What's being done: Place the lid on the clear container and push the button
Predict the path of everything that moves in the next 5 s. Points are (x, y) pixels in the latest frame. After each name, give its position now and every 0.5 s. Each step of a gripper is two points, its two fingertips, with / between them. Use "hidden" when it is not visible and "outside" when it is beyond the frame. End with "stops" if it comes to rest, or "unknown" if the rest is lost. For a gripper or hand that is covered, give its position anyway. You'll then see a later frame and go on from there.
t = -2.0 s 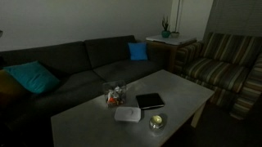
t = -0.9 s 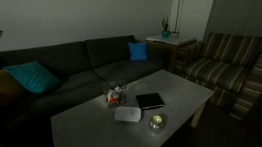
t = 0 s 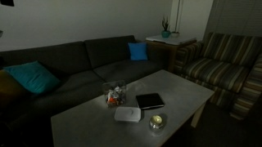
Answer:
gripper: (12, 4)/(1, 1) (47, 21)/(35, 18) (54, 33)/(43, 29) (70, 33)/(57, 30) (93, 50)/(81, 46) (94, 44)/(82, 40) (117, 52)/(103, 49) (126, 74)/(113, 72) (133, 88)/(119, 86) (132, 101)/(119, 98) (133, 100)/(119, 97)

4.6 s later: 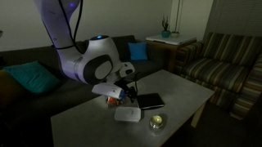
gripper: (133, 100)/(119, 97) (133, 98)/(119, 96) (129, 97)/(115, 95) (128, 103)/(114, 102) (129, 111)/(115, 111) (132, 110)/(120, 110) (135, 110)/(122, 110) (133, 111)/(120, 110) (133, 111)/(120, 110) (134, 111)/(121, 110) (136, 115)/(123, 112)

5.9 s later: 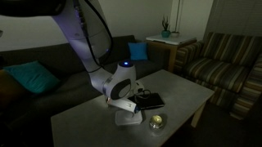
gripper: (135, 112)/(123, 108) (138, 107)/(125, 103) (138, 109)/(125, 106) (137, 113)/(123, 111) (132, 115)/(119, 114) (134, 111)/(121, 110) (137, 108)/(123, 108) (137, 116)/(124, 116) (135, 115)/(121, 114) (135, 114)/(122, 113) (134, 109)/(121, 110)

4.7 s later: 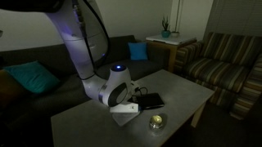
white lid with push button: (126, 116) (126, 116) (126, 116) (126, 116) (126, 116) (126, 115) (128, 109) (131, 95) (128, 85) (118, 81) (110, 79)
gripper: (135, 111)/(122, 111) (135, 110)/(121, 111) (133, 113)/(120, 113) (131, 113)/(117, 113) (130, 112)/(122, 112) (130, 112)/(122, 112) (132, 108)/(124, 108) (138, 92)/(130, 93) (130, 83)/(123, 84) (116, 82)/(109, 81) (113, 79)/(107, 76)

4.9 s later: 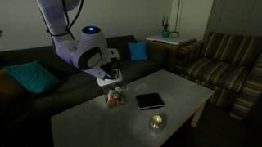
white lid with push button: (110, 78) (113, 84) (114, 85) (115, 85) (116, 86) (117, 86) (117, 86) (116, 87) (114, 88) (112, 90) (109, 92)
clear container with snacks: (115, 94) (115, 94) (115, 95) (116, 95) (117, 96) (117, 96) (117, 96) (117, 97) (115, 98) (113, 100) (111, 102)
gripper: (113, 78)/(107, 75) (117, 83)/(111, 79) (117, 83)/(111, 80) (118, 83)/(112, 80) (120, 84)/(114, 82) (121, 85)/(114, 84) (120, 86)/(114, 84) (120, 86)/(114, 84) (117, 87)/(111, 86) (112, 91)/(106, 89) (112, 92)/(104, 88)

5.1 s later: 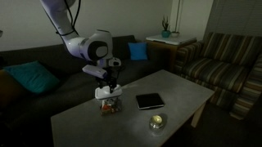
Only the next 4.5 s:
gripper: (112, 92)/(102, 88) (112, 92)/(101, 88) (114, 89)/(103, 85) (118, 83)/(107, 81) (112, 86)/(108, 85) (108, 87)/(107, 87) (107, 90)/(107, 90) (109, 91)/(109, 91) (109, 90)/(109, 90) (108, 88)/(108, 88)

